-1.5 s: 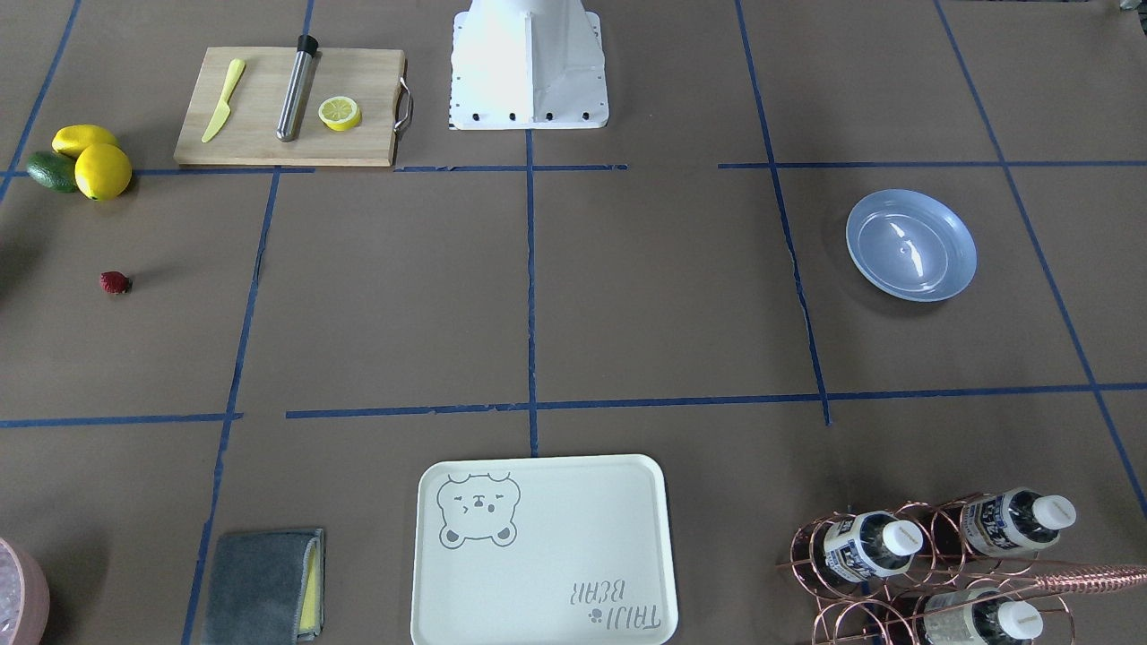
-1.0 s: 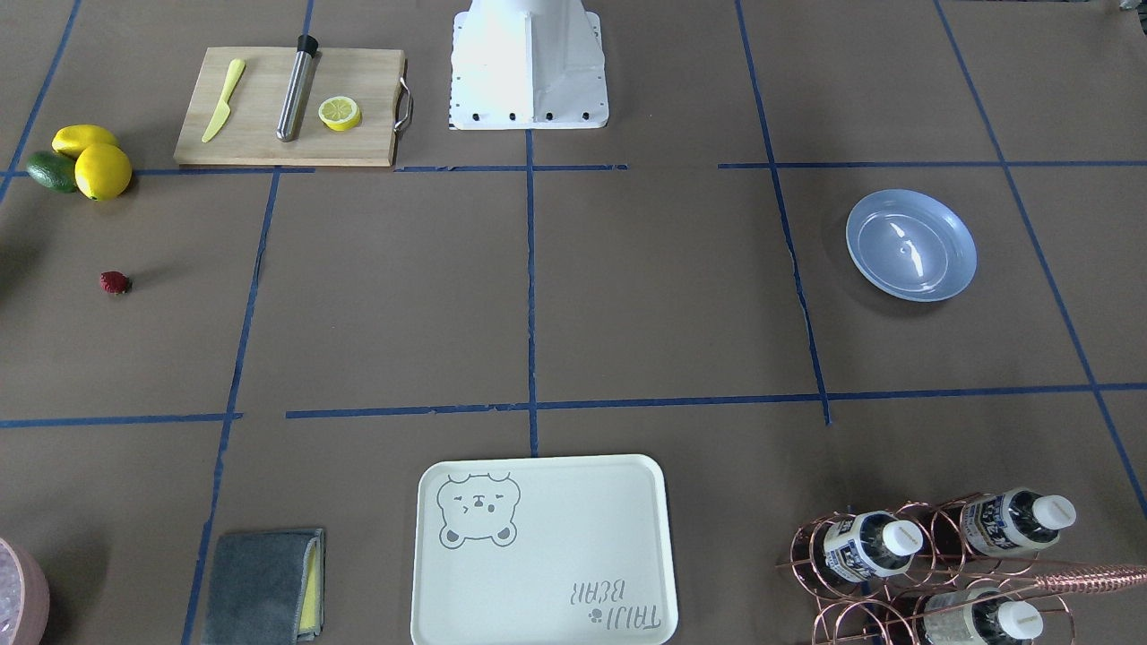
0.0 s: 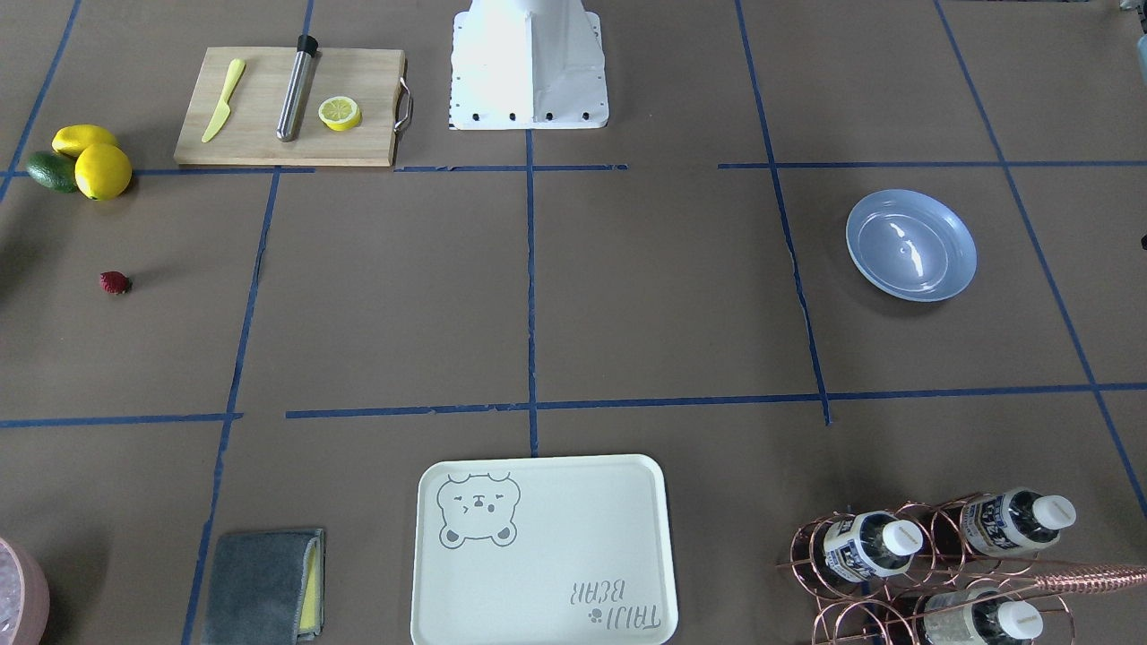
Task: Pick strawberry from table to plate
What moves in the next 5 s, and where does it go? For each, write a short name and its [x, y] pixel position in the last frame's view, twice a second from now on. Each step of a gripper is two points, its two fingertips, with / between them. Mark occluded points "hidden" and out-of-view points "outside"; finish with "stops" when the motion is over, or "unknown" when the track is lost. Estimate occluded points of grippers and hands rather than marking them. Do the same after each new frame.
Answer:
light blue plate: [910, 245] [910, 245] [910, 245] [910, 245] [881, 251] [850, 256] [777, 270] [662, 289] [615, 283] [568, 277] [529, 272]
robot's left gripper: outside/[1145, 248] [1135, 278]/[1066, 243] [1044, 274]/[998, 259] [1004, 279]/[968, 269] [972, 274]/[940, 262] [939, 267]/[937, 266] [851, 293]/[849, 292] [676, 306]/[674, 305] [614, 291]/[611, 290] [604, 288]/[601, 287] [621, 292]/[593, 281]

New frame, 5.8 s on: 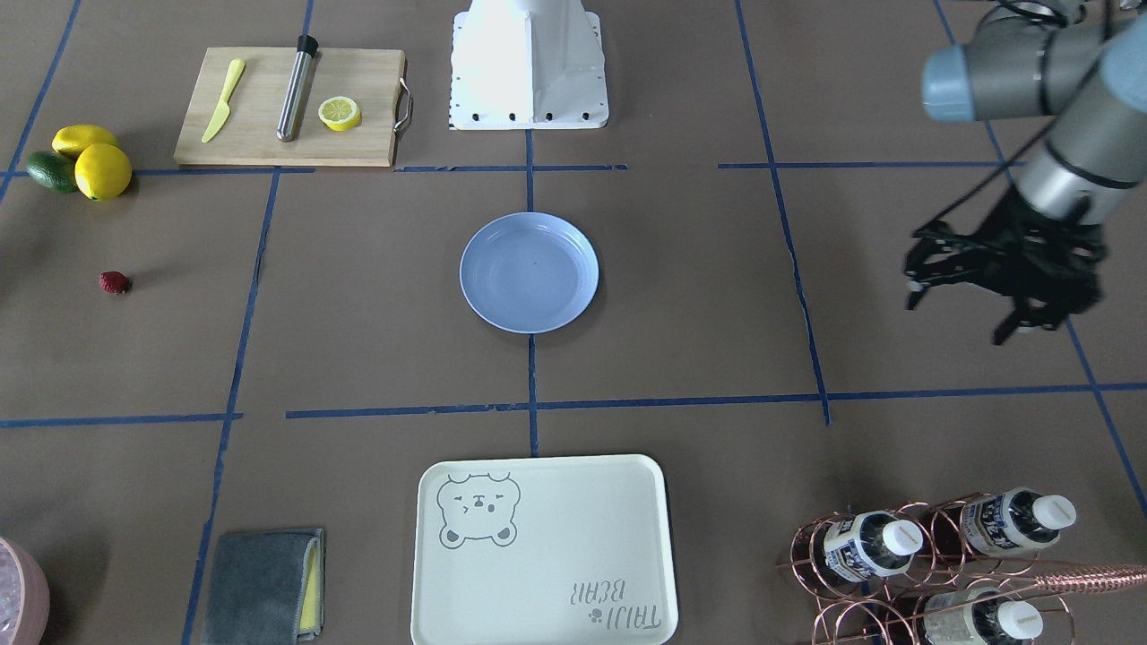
red strawberry: [115, 283] [115, 283] [115, 283] [115, 283] [117, 282] [120, 281] [270, 275] [428, 267] [501, 273] [536, 285] [537, 285]
robot's left gripper: [981, 335]/[905, 304] outside outside stops
robot's right gripper: outside [36, 228]/outside [100, 245]/[28, 266] [135, 275]/[72, 294] [156, 271]/[102, 289] [155, 277]/[135, 284] [242, 268]/[221, 275] [445, 257]/[423, 261] [542, 269]/[521, 270] [554, 281]/[534, 282] [563, 275]/[531, 278]

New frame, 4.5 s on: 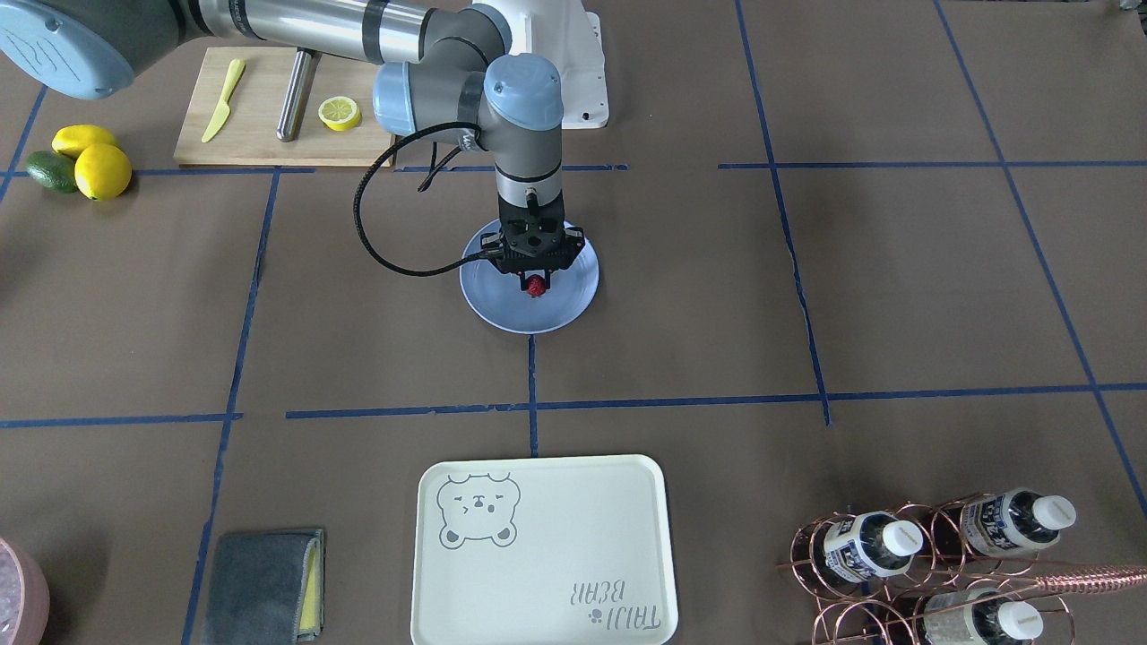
robot's right gripper: [554, 281]/[534, 282] [562, 275]/[531, 278] [521, 282]/[455, 294] [280, 331]/[203, 354] outside outside outside outside stops

